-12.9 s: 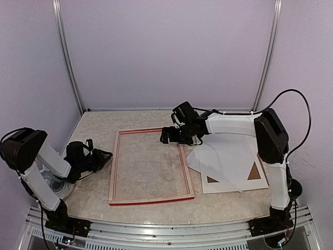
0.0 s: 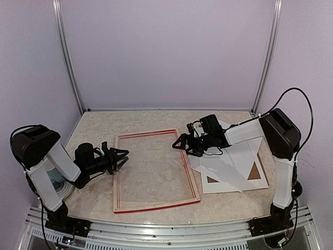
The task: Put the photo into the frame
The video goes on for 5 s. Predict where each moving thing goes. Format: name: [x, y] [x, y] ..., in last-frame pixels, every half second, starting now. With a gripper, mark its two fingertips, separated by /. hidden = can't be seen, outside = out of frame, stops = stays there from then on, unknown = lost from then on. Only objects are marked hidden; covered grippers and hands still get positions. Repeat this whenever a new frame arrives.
robot's left gripper: [127, 158]/[128, 152] [125, 157]/[126, 151] [125, 157]/[126, 153] [124, 157]/[125, 153] [125, 158]/[126, 154] [125, 160]/[126, 158] [126, 163]/[127, 161] [127, 158]/[127, 157] [127, 156]/[127, 154] [128, 162]/[128, 160] [129, 161]/[129, 159]

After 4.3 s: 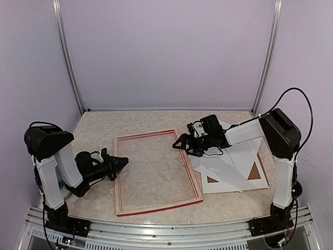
robot's left gripper: [128, 161]/[128, 159] [129, 163]/[128, 161] [129, 159]/[129, 158] [130, 151]/[129, 149] [131, 156]/[131, 154] [132, 156]/[132, 155] [133, 157]/[133, 155] [133, 158]/[133, 156] [135, 153]/[134, 152] stops

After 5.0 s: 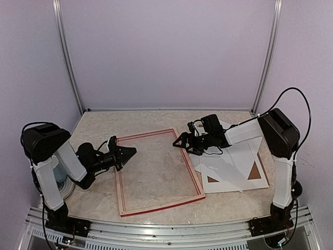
robot's left gripper: [136, 151]/[135, 150] [136, 154]/[136, 152] [135, 155]/[135, 153] [135, 156]/[134, 153] [133, 159]/[133, 156] [136, 158]/[135, 156] [136, 156]/[136, 154] [138, 154]/[137, 153] [138, 155]/[138, 153] [138, 157]/[138, 153] [138, 158]/[137, 153]

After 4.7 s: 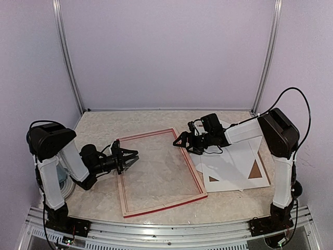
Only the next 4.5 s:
robot's left gripper: [138, 157]/[138, 153] [137, 160]/[136, 154] [136, 161]/[135, 155] [135, 159]/[134, 152] [134, 160]/[135, 152] [132, 162]/[135, 154] [131, 163]/[136, 155] [133, 162]/[136, 155] [134, 159]/[135, 155] [132, 163]/[134, 157]

